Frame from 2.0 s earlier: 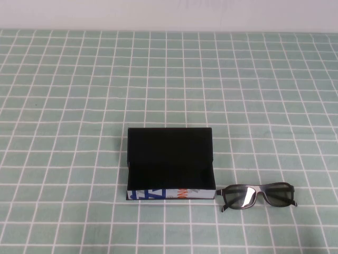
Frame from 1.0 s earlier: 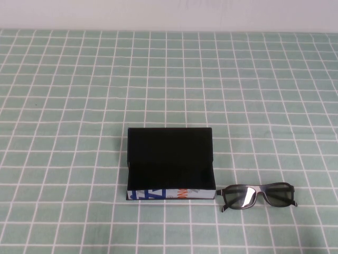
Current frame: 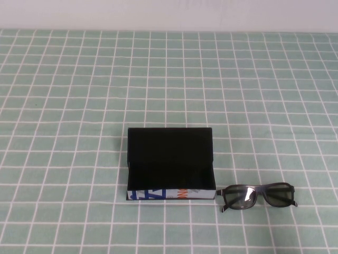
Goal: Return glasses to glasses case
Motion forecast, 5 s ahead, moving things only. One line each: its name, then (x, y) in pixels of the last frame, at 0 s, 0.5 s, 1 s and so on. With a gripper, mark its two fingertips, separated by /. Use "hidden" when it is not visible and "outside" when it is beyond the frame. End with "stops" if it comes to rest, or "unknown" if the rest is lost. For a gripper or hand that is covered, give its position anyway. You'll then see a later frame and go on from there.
robot's left gripper: outside outside outside outside outside (47, 128)/(47, 128) (51, 136)/(51, 136) (68, 144)/(68, 144) stops
robot's right gripper: outside outside outside outside outside (288, 158)/(288, 158) (275, 182)/(278, 174) (261, 184)/(260, 160) (264, 205)/(262, 183) (260, 202)/(259, 188) (260, 202)/(260, 189)

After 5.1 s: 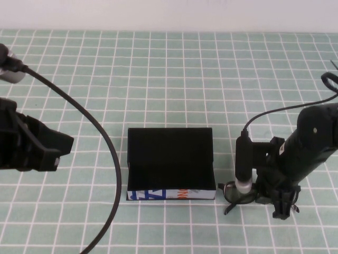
black sunglasses: (259, 194) (255, 190) (255, 191) (255, 191) (255, 191) (257, 190) (259, 181) (232, 160) (201, 160) (178, 181) (177, 184)
robot's left gripper: (67, 145)/(67, 145) (67, 145)/(67, 145) (67, 145)/(67, 145) (67, 145)/(67, 145) (67, 145)/(67, 145) (67, 145)/(67, 145) (67, 145)/(67, 145) (67, 142)/(67, 142) (42, 133)/(42, 133) (32, 133)/(32, 133) (31, 133)/(31, 133)
robot's right gripper: (260, 200)/(260, 188) (257, 186)/(257, 181) (257, 185)/(257, 183) (252, 191)/(253, 173) (252, 197)/(252, 188) (253, 196)/(254, 191) (257, 190)/(257, 186) (232, 160)/(232, 156) (184, 157)/(183, 152) (178, 180)/(178, 176) (177, 180)/(176, 176)

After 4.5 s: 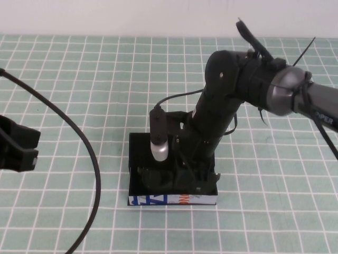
black sunglasses: (178, 181) (177, 184) (175, 186) (174, 185) (173, 180) (172, 178) (172, 177) (171, 180) (171, 182) (170, 185) (169, 191)
black glasses case with printed side: (172, 169) (172, 169) (172, 169) (172, 169) (171, 164) (170, 163) (170, 163) (171, 166) (171, 167) (170, 171) (168, 176)
robot's left gripper: (32, 133)/(32, 133) (31, 133)/(31, 133) (33, 135)/(33, 135) (33, 136)/(33, 136) (33, 136)/(33, 136) (33, 137)/(33, 137) (37, 141)/(37, 141) (99, 194)/(99, 194) (141, 203)/(141, 203) stops
robot's right gripper: (178, 180)/(178, 176) (177, 180)/(176, 176) (174, 183)/(174, 169) (174, 164)/(174, 163) (199, 198)/(199, 198) (198, 189)/(198, 189) (193, 183)/(193, 183) (195, 110)/(195, 109) (193, 115)/(193, 115) (185, 126)/(185, 126) (172, 133)/(172, 133)

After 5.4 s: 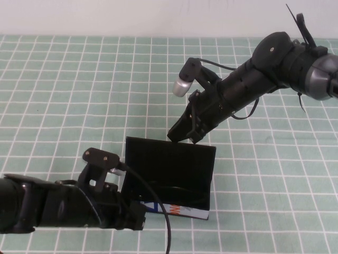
black sunglasses: (168, 193) (167, 191) (166, 190) (166, 190) (166, 186) (166, 186) (166, 186) (166, 186) (166, 186) (168, 178) (170, 175)
black glasses case with printed side: (168, 177) (167, 182) (165, 185) (165, 185) (166, 182) (166, 182) (166, 182) (166, 182) (166, 182) (167, 174) (169, 164)
robot's left gripper: (142, 207)/(142, 207) (140, 200)/(140, 200) (141, 200)/(141, 200) (145, 194)/(145, 194) (124, 150)/(124, 150) (104, 156)/(104, 156) (100, 171)/(100, 171) (84, 169)/(84, 169) (76, 179)/(76, 179) (76, 178)/(76, 178) (77, 183)/(77, 183)
robot's right gripper: (172, 133)/(172, 133) (165, 144)/(165, 144) (161, 187)/(162, 187) (163, 192)/(163, 192) (171, 169)/(171, 169) (183, 142)/(183, 142) (184, 196)/(184, 196) (189, 146)/(189, 146) (198, 174)/(198, 174) (176, 198)/(176, 198) (171, 135)/(171, 135)

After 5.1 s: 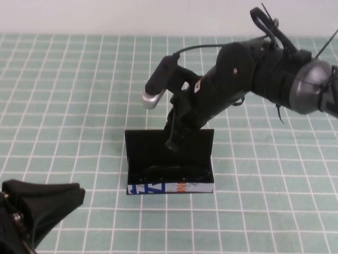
black sunglasses: (170, 175) (169, 176) (169, 174) (168, 171) (168, 170) (169, 168) (170, 170) (171, 173) (165, 154) (168, 160) (171, 166)
robot's left gripper: (78, 188)/(78, 188) (78, 200)/(78, 200) (79, 205)/(79, 205) (75, 206)/(75, 206) (73, 205)/(73, 205) (73, 205)/(73, 205) (73, 205)/(73, 205) (73, 205)/(73, 205) (73, 206)/(73, 206) (73, 205)/(73, 205) (71, 198)/(72, 198)
robot's right gripper: (170, 125)/(170, 125) (182, 141)/(182, 141) (190, 154)/(191, 147) (201, 178)/(200, 166) (196, 186)/(196, 176) (193, 183)/(193, 175) (191, 176)/(191, 175) (194, 178)/(194, 177) (185, 157)/(185, 157) (186, 170)/(186, 169) (188, 173)/(188, 173)

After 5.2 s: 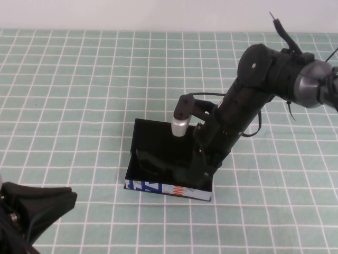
black sunglasses: (172, 168) (171, 170) (170, 171) (169, 172) (171, 174) (172, 176) stops
robot's right gripper: (192, 176)/(192, 176) (191, 180)/(192, 176) (183, 157)/(186, 148) (196, 184)/(198, 178) (198, 191)/(199, 184) (184, 169)/(185, 165) (180, 184)/(180, 184) (176, 169)/(176, 169) (188, 162)/(190, 157) (187, 172)/(192, 162) (182, 175)/(183, 173)

